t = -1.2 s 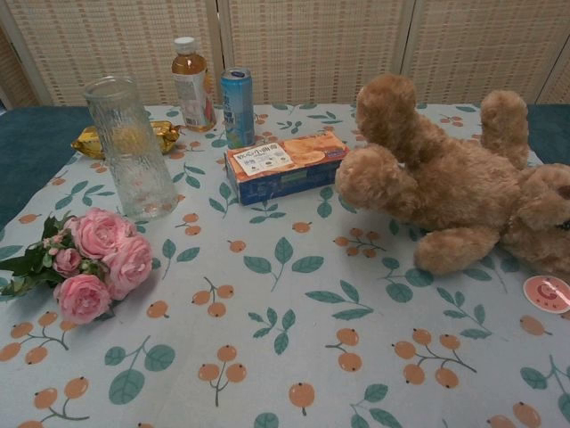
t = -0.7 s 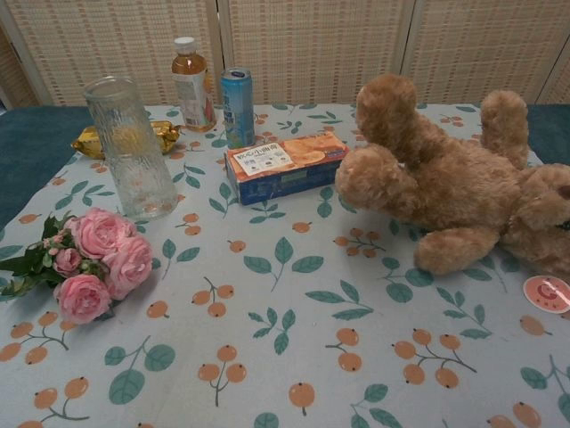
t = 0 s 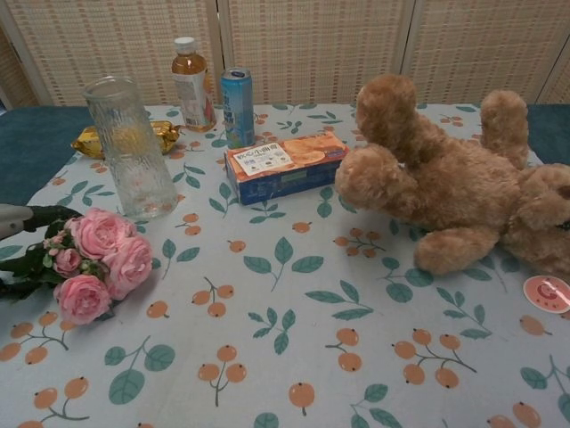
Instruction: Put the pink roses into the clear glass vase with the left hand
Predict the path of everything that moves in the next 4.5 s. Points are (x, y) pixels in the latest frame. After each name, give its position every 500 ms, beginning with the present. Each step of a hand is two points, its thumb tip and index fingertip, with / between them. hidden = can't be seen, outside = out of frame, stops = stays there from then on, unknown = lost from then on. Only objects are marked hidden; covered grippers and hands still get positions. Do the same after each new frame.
bunch of pink roses: (75, 266) (84, 254) (61, 167) hidden (84, 2) (92, 3) (103, 15) (104, 43) (92, 63) (82, 68)
left robot hand: (81, 216)/(39, 284) (101, 213)/(67, 267) outside outside outside outside outside (105, 40)/(103, 29) (77, 92)/(78, 65) (46, 144)/(47, 84)

